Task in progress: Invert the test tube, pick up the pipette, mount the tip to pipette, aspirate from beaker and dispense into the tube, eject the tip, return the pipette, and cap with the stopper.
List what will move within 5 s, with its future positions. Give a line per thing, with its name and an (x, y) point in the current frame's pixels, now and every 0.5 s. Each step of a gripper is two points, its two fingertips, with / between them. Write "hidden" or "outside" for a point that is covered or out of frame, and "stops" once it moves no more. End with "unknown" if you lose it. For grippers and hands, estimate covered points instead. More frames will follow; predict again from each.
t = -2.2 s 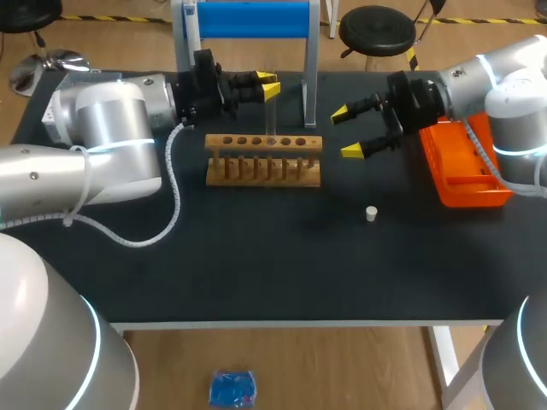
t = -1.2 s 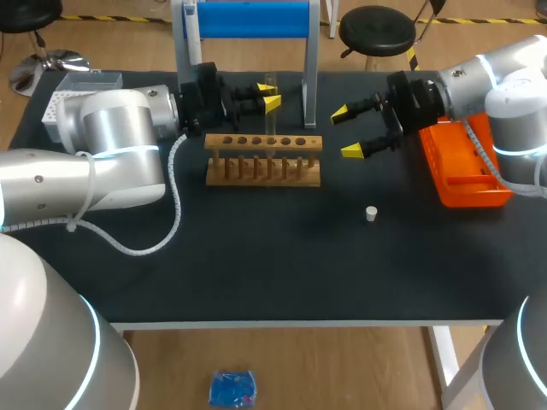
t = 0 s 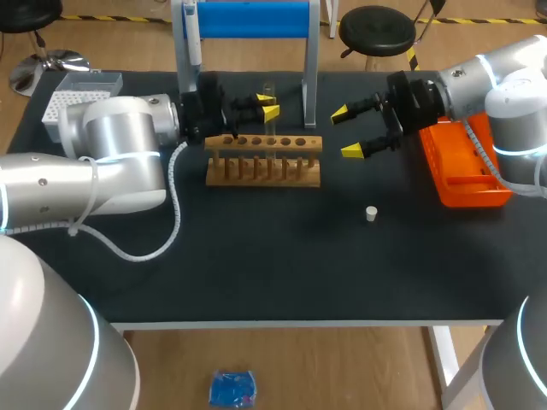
robot's left gripper: (276, 101)/(279, 107) (272, 104)/(275, 110) (274, 105)/(277, 111) (275, 105)/(279, 111) (270, 95)/(282, 120) (264, 89)/(277, 114) (227, 69)/(239, 96) (178, 75)/(194, 102) (171, 76)/(187, 103) (127, 81)/(149, 102) (73, 89)/(105, 101)

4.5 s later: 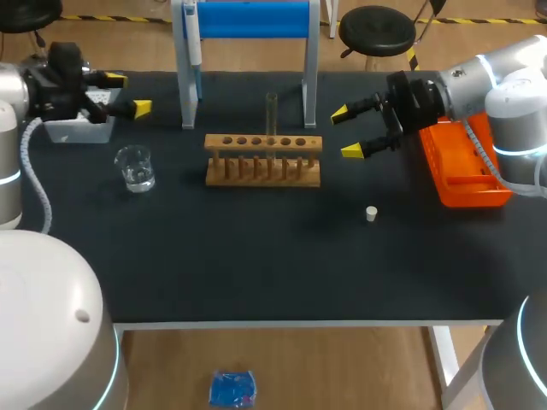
robot's left gripper: (127, 81)/(149, 102) (73, 89)/(105, 101) (56, 95)/(94, 102) (51, 92)/(90, 98) (69, 95)/(96, 97) (69, 95)/(92, 96) (70, 91)/(89, 92) (70, 91)/(87, 91) (72, 95)/(87, 95) (77, 96)/(89, 96) (80, 97)/(89, 96)

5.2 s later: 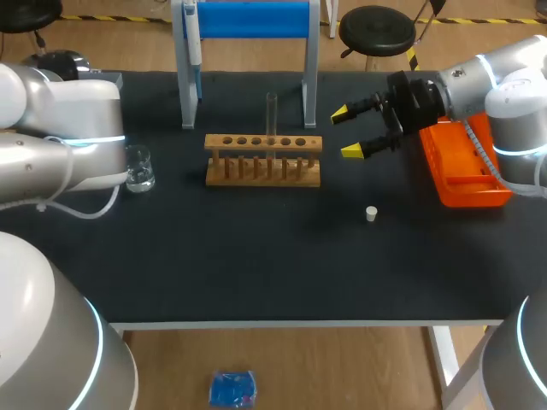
robot's left gripper: (80, 98)/(88, 98) (80, 99)/(88, 99) (80, 100)/(88, 100) (80, 99)/(88, 99) (82, 98)/(87, 98) (82, 99)/(85, 99) (81, 97)/(84, 97) (78, 89)/(81, 89) (73, 75)/(76, 75) (80, 57)/(83, 57) (76, 56)/(79, 57)

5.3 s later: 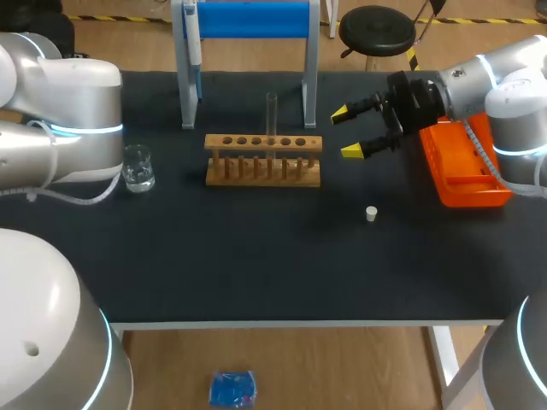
blue pipette tip: hidden hidden (166, 73) (208, 95) (237, 104) (262, 100) stops
robot's left gripper: (76, 56)/(79, 57) (108, 51)/(111, 52) (164, 60)/(167, 62) (207, 80)/(208, 83) (241, 87)/(242, 89) (267, 81)/(268, 83) stops
robot's right gripper: (339, 153)/(329, 123) (339, 153)/(329, 123) (339, 153)/(329, 123) (339, 153)/(329, 123) (339, 153)/(329, 123) (339, 153)/(329, 123) (339, 153)/(329, 123) (339, 153)/(329, 123) (331, 152)/(320, 120) (319, 148)/(306, 115) (286, 139)/(274, 107)

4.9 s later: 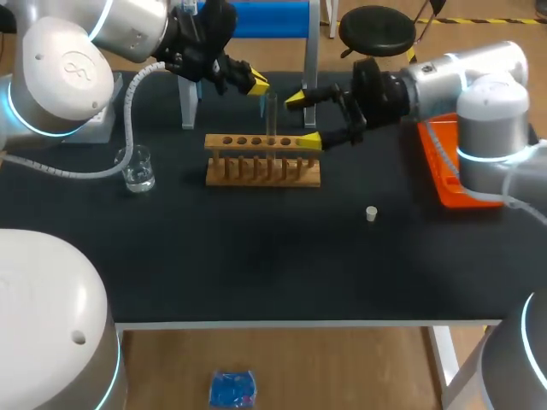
blue pipette tip: (262, 102) (262, 102) (262, 102) (262, 102) (263, 102) (263, 102) (311, 114) (363, 128) (385, 140) (407, 152) (411, 153)
robot's left gripper: (266, 84)/(267, 87) (266, 84)/(267, 87) (266, 84)/(267, 87) (266, 84)/(267, 87) (267, 85)/(268, 88) (264, 80)/(268, 91) (260, 70)/(272, 101) stops
robot's right gripper: (293, 141)/(282, 109) (265, 129)/(254, 97) (258, 122)/(248, 92) (255, 116)/(249, 95) (252, 105)/(252, 103) (254, 107)/(253, 105) (298, 125)/(297, 123) (357, 136)/(356, 134) (390, 150)/(389, 148) (399, 161)/(398, 159) (399, 160)/(398, 158)

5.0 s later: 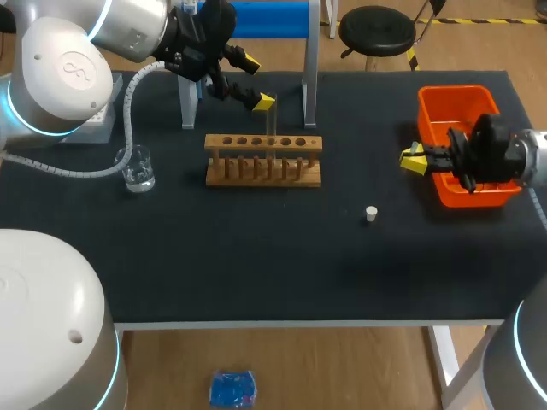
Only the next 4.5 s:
robot's left gripper: (260, 70)/(272, 101) (232, 66)/(248, 93) (142, 55)/(164, 75) (136, 38)/(171, 49) (153, 36)/(193, 44) (165, 38)/(206, 42) (174, 36)/(214, 38) (178, 33)/(219, 33) (179, 25)/(221, 26) (181, 22)/(222, 22)

